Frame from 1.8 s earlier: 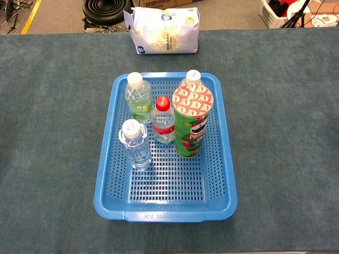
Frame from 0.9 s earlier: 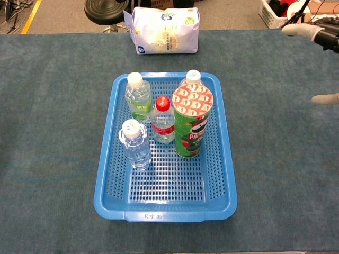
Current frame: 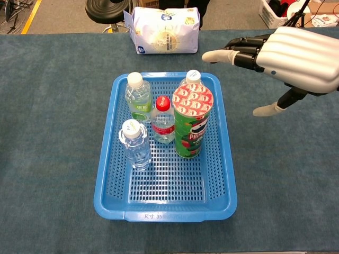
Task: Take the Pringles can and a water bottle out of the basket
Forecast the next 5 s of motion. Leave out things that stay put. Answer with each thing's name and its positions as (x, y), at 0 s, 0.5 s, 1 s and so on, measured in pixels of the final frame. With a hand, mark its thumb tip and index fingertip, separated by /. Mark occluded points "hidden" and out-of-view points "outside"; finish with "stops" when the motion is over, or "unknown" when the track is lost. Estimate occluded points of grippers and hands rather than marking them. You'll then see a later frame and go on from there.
green Pringles can: (191, 124) (191, 124) (188, 125) (187, 126) (186, 127) (189, 126) (189, 112) (205, 77) (249, 69) (295, 103) (306, 112)
red-capped water bottle: (163, 122) (163, 122) (162, 121) (162, 121) (162, 121) (162, 121) (157, 119) (151, 119) stops
five-fingered robot hand: (254, 112)/(203, 57) (226, 111)/(169, 61) (206, 119)/(148, 72) (208, 126)/(153, 87) (207, 130)/(160, 99) (205, 129)/(168, 104) (204, 115)/(171, 87) (225, 86)/(190, 46) (272, 82)/(239, 35) (319, 113)/(293, 70) (332, 121)/(312, 78)

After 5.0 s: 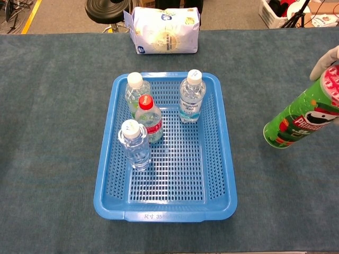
green Pringles can: (306, 112) (305, 129) (306, 141) (304, 138) stops
Aquafina water bottle: (191, 98) (191, 98) (191, 98) (191, 98) (191, 98) (191, 98) (191, 98) (192, 99) (198, 102) (197, 90) (199, 71)
five-fingered robot hand: (332, 121)/(312, 78) (328, 121)/(299, 53) (319, 103)/(290, 16) (275, 89)/(237, 17) (241, 90)/(196, 37) (223, 98)/(177, 61) (216, 102)/(175, 74) (213, 104)/(178, 83) (213, 106)/(188, 87) (212, 94)/(188, 73) (216, 78)/(191, 52)

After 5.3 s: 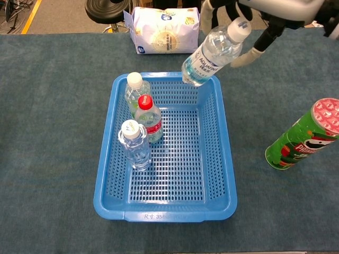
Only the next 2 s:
Aquafina water bottle: (213, 55) (272, 73) (283, 99) (280, 116) (281, 117)
five-fingered robot hand: (233, 65)/(206, 32) (289, 84)/(268, 51) (304, 98)/(279, 57) (315, 87)/(287, 28) (331, 71)/(310, 7)

